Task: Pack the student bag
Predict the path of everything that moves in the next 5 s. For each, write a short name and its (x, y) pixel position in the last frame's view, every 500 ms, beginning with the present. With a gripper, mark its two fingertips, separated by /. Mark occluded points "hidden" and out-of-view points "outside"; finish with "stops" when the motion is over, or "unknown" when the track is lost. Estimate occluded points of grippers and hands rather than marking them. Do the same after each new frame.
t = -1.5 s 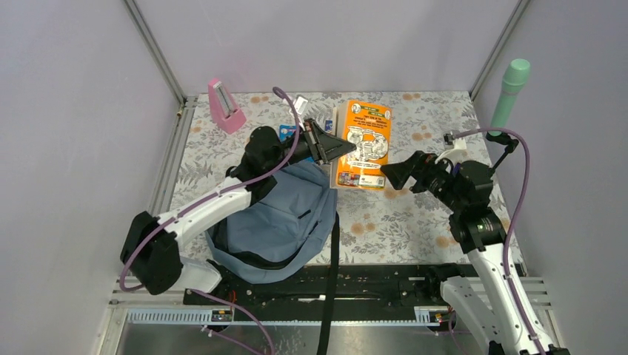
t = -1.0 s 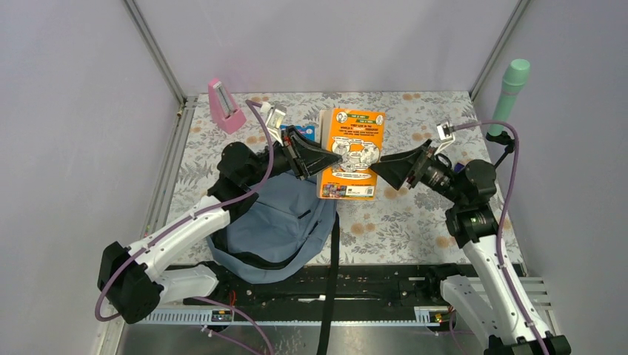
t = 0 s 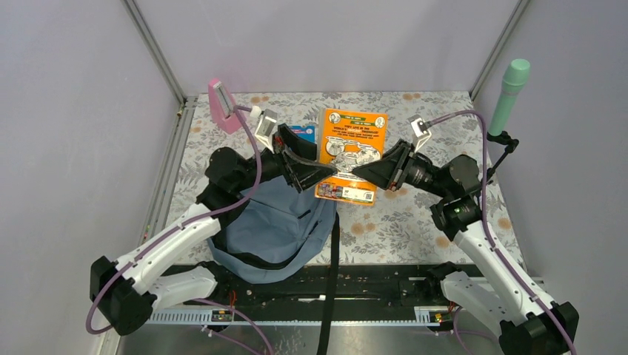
orange book: (351, 158) (367, 162) (382, 166) (383, 169) (382, 172) (375, 176) (352, 198) (322, 227) (293, 239) (288, 230) (299, 218)
grey-blue backpack: (274, 218) (274, 218) (274, 218) (274, 218) (274, 218) (274, 218) (270, 218) (270, 217) (275, 214) (282, 212) (291, 209)
robot's left gripper: (332, 151)/(337, 167) (285, 180)/(307, 197) (243, 219)/(272, 222) (235, 253)/(264, 248) (245, 257)/(273, 250) (264, 247)/(268, 245) (282, 202)/(282, 202) (284, 172)/(285, 172) (291, 170)/(291, 170) (296, 173)/(297, 173) (301, 173)/(301, 173)
robot's right gripper: (354, 169)/(354, 166) (375, 167)/(379, 167) (382, 175)/(387, 175) (382, 179)/(387, 179) (382, 182)/(386, 181) (376, 186)/(380, 186) (358, 205)/(360, 203) (330, 238)/(331, 235) (292, 247)/(295, 246) (291, 235)/(294, 238) (302, 218)/(305, 222)

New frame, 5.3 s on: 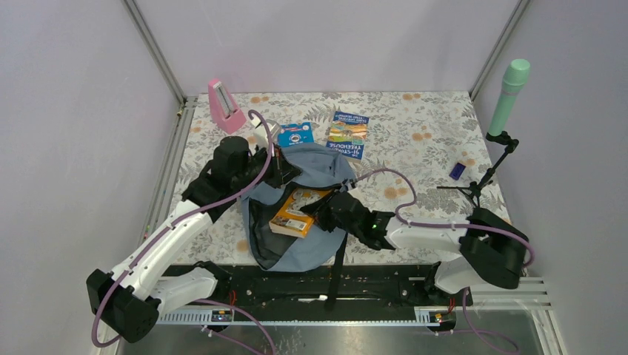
orange book: (300, 210) (293, 203) (289, 199) (290, 202) (291, 207) (268, 215) (249, 222) stops
grey-blue backpack: (295, 207) (291, 200) (290, 198) (290, 198) (288, 200) (267, 209) (250, 216) stops
robot's left gripper: (301, 170)/(301, 170) (294, 170)/(294, 170) (295, 170)/(295, 170) (294, 170)/(294, 170) (285, 166)/(286, 167) (244, 173)/(245, 173) (230, 169)/(230, 169) stops
robot's right gripper: (302, 207)/(305, 211) (293, 197)/(297, 200) (285, 185)/(300, 190) (295, 187)/(311, 190) (316, 184)/(338, 185) (355, 176)/(384, 176) (336, 157)/(362, 151) (315, 145)/(338, 139) (315, 146)/(337, 140) (326, 150)/(347, 145) (347, 157)/(364, 153)

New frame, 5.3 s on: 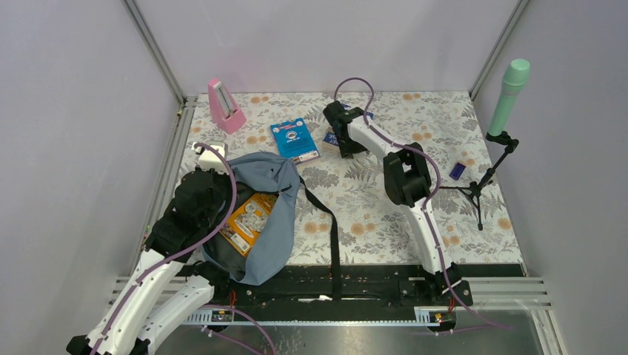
robot's right gripper: (354, 157)/(369, 152) (367, 149)/(383, 146) (330, 131)/(354, 128) (330, 144)/(353, 140) (339, 143)/(351, 142) (345, 144)/(345, 144) (355, 158)/(355, 158) (350, 155)/(367, 149) (344, 154)/(360, 141) (352, 149)/(358, 144) (358, 148)/(358, 148)

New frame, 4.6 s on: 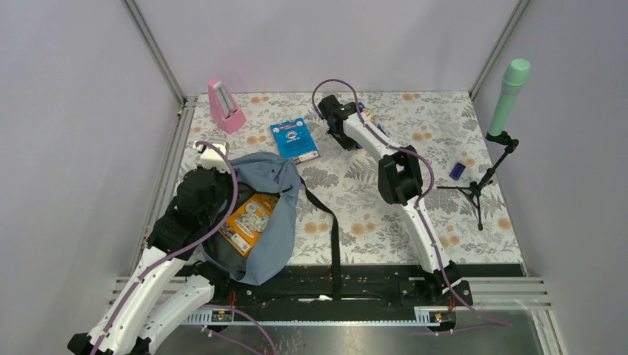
dark blue Treehouse book: (361, 127) (360, 132) (362, 156) (361, 184) (359, 181) (358, 178) (353, 180) (336, 186) stops
robot's left gripper: (235, 170)/(235, 170) (235, 170)/(235, 170) (235, 170)/(235, 170) (235, 170)/(235, 170) (234, 170)/(235, 170) (235, 170)/(235, 170) (229, 168)/(244, 170) (253, 158)/(280, 156) (278, 161)/(307, 160) (235, 158)/(267, 155) (283, 150)/(312, 150)
robot's right gripper: (356, 148)/(358, 146) (358, 151)/(358, 151) (364, 182)/(364, 182) (350, 202)/(364, 193) (352, 207)/(366, 195) (364, 198)/(365, 198) (357, 195)/(358, 195) (347, 195)/(348, 194) stops

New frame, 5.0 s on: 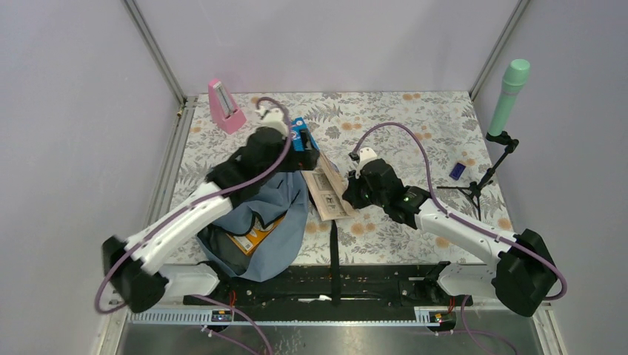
dark blue Treehouse book: (333, 186) (333, 187) (333, 190) (335, 185) (329, 175) (320, 176) (318, 177) (325, 173) (338, 173) (349, 177) (359, 181)
robot's left gripper: (290, 153)/(318, 153) (317, 167)/(341, 161) (326, 174)/(337, 170) (328, 176)/(331, 175) (320, 156)/(322, 157) (310, 164)/(312, 165) (306, 164)/(307, 166) (296, 162)/(307, 171) (244, 189)/(272, 188) (211, 217)/(242, 213) (224, 211)/(255, 215)
robot's right gripper: (345, 195)/(345, 195) (345, 195)/(345, 195) (343, 195)/(343, 195) (345, 188)/(367, 181) (354, 178)/(370, 178) (340, 186)/(343, 181) (329, 182)/(328, 180) (328, 184)/(329, 183) (361, 175)/(365, 175) (366, 184)/(370, 184) (365, 185)/(369, 185)

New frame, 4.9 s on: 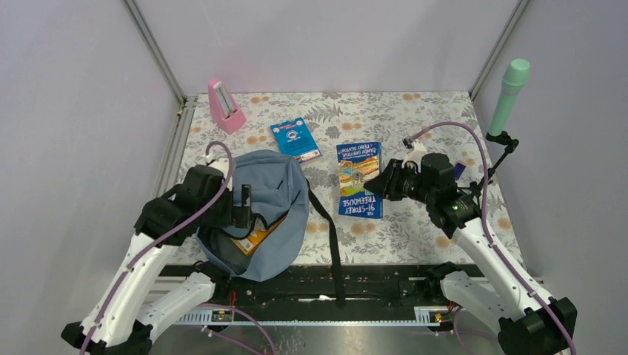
orange book: (255, 223) (255, 223) (255, 223) (273, 220) (285, 218) (285, 218) (285, 217) (287, 211) stops
grey-blue backpack: (253, 216) (253, 216) (253, 216) (266, 214) (274, 213) (275, 212) (275, 211) (279, 209) stops
dark blue Treehouse book: (359, 180) (358, 181) (356, 188) (348, 203) (331, 237) (314, 241) (309, 233) (304, 212) (301, 211) (293, 210) (287, 210)
robot's left gripper: (220, 213)/(252, 216) (241, 206)/(262, 212) (264, 202)/(265, 203) (282, 184)/(283, 184) (284, 171)/(284, 171) stops
robot's right gripper: (365, 185)/(370, 185) (364, 186)/(368, 186) (363, 193)/(367, 193) (356, 204)/(359, 203) (340, 239)/(343, 239) (320, 239)/(323, 240) (317, 231)/(320, 234) (309, 210)/(312, 214) (305, 211)/(310, 214) (292, 208)/(297, 210) (290, 205)/(302, 207)

